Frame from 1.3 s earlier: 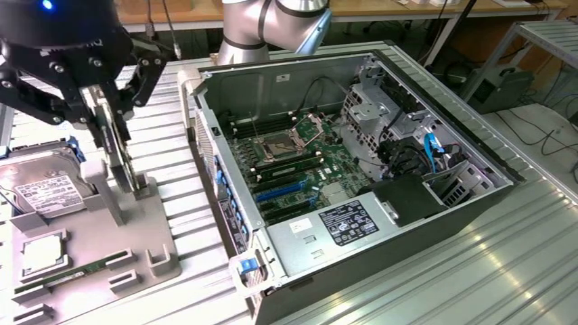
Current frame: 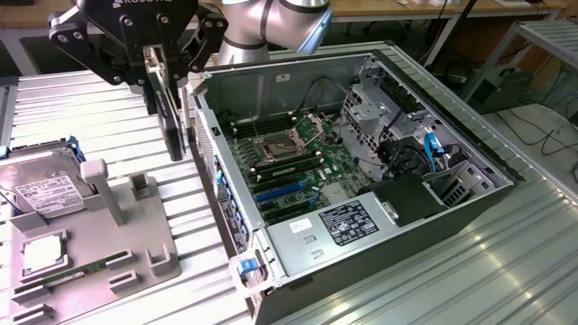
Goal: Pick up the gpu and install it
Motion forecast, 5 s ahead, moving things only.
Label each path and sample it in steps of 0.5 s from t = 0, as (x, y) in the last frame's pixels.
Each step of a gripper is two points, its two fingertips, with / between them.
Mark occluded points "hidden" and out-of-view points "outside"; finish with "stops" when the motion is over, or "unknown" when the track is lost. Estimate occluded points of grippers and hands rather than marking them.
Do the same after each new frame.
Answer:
graphics card: (167, 109) (175, 108) (182, 107) (189, 105) (197, 104) (220, 100) (243, 96) (264, 92) (282, 90) (297, 88) (311, 86)
gripper: (171, 104)/(154, 108) (177, 104)/(160, 107) (180, 104)/(162, 106) (183, 103)/(166, 106) (200, 100)/(184, 103) (225, 97)/(209, 99) (242, 94)/(227, 96) (264, 91)/(250, 93) (284, 88)/(271, 90) (299, 86)/(287, 88) (314, 84)/(301, 86)

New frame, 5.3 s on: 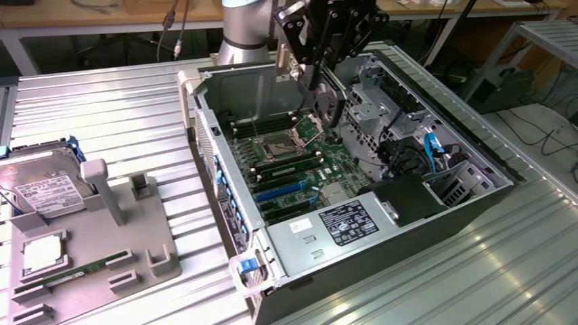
graphics card: (320, 85) (330, 83) (336, 82) (336, 82) (336, 82) (336, 82) (334, 82) (333, 81) (330, 81) (328, 80) (326, 79)
gripper: (320, 83)/(308, 85) (331, 81)/(319, 83) (341, 80)/(330, 82) (341, 80)/(330, 82) (341, 80)/(330, 82) (341, 80)/(330, 82) (340, 80)/(329, 82) (339, 79)/(329, 83) stops

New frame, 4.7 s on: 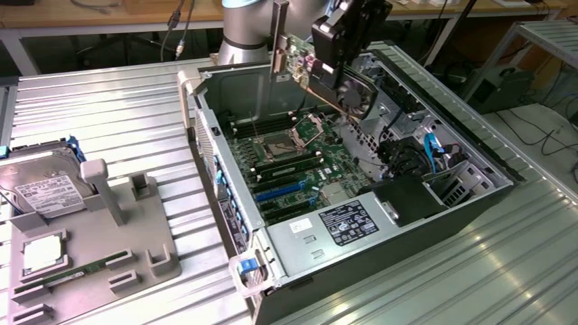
graphics card: (327, 79) (325, 79) (323, 79) (322, 79) (320, 79) (319, 79) (317, 79) (316, 81) (315, 83) (315, 86) (315, 89)

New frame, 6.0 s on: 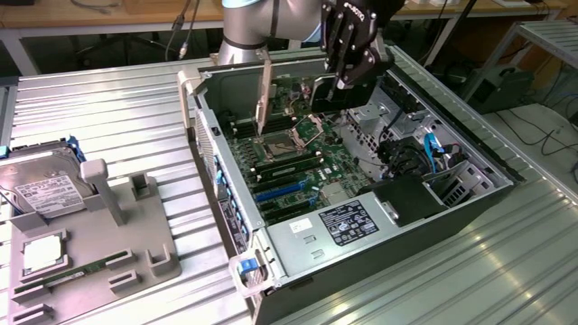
graphics card: (314, 96) (313, 100) (312, 105) (310, 108) (310, 109) (309, 111) (308, 112) (308, 114) (305, 118) (304, 123) (303, 127)
gripper: (328, 89)/(334, 98) (327, 93)/(332, 102) (325, 96)/(331, 104) (325, 102)/(330, 110) (324, 104)/(329, 112) (324, 105)/(329, 113) (324, 105)/(329, 113) (322, 108)/(327, 116) (321, 111)/(326, 119) (319, 115)/(324, 123) (318, 120)/(323, 128)

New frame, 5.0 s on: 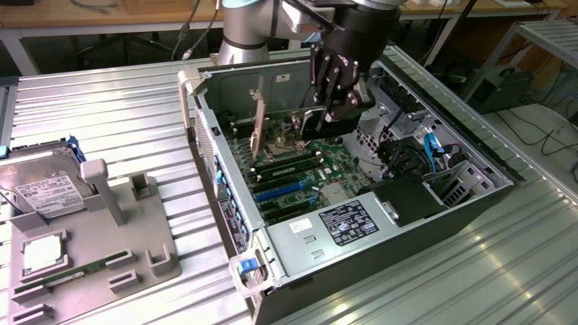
graphics card: (303, 127) (302, 129) (301, 131) (301, 133) (299, 138) (298, 142) (298, 145) (295, 145) (293, 146) (290, 150) (288, 154)
gripper: (318, 120)/(323, 128) (317, 122)/(322, 130) (317, 124)/(322, 132) (317, 126)/(321, 134) (315, 130)/(320, 138) (314, 134)/(319, 142) (313, 135)/(319, 143) (311, 138)/(317, 146) (309, 139)/(314, 147) (306, 141)/(311, 149) (303, 147)/(308, 155)

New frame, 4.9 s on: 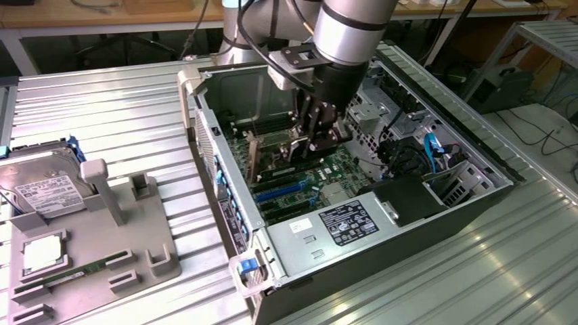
graphics card: (288, 153) (286, 157) (284, 160) (282, 162) (280, 165) (279, 166) (277, 168) (275, 171) (274, 172) stops
gripper: (303, 146)/(308, 154) (301, 150)/(306, 158) (299, 153)/(303, 160) (297, 156)/(302, 163) (295, 158)/(300, 166) (294, 160)/(299, 168) (293, 162)/(297, 170) (291, 164)/(296, 172) (289, 167)/(294, 174) (287, 168)/(292, 176) (286, 170)/(290, 177)

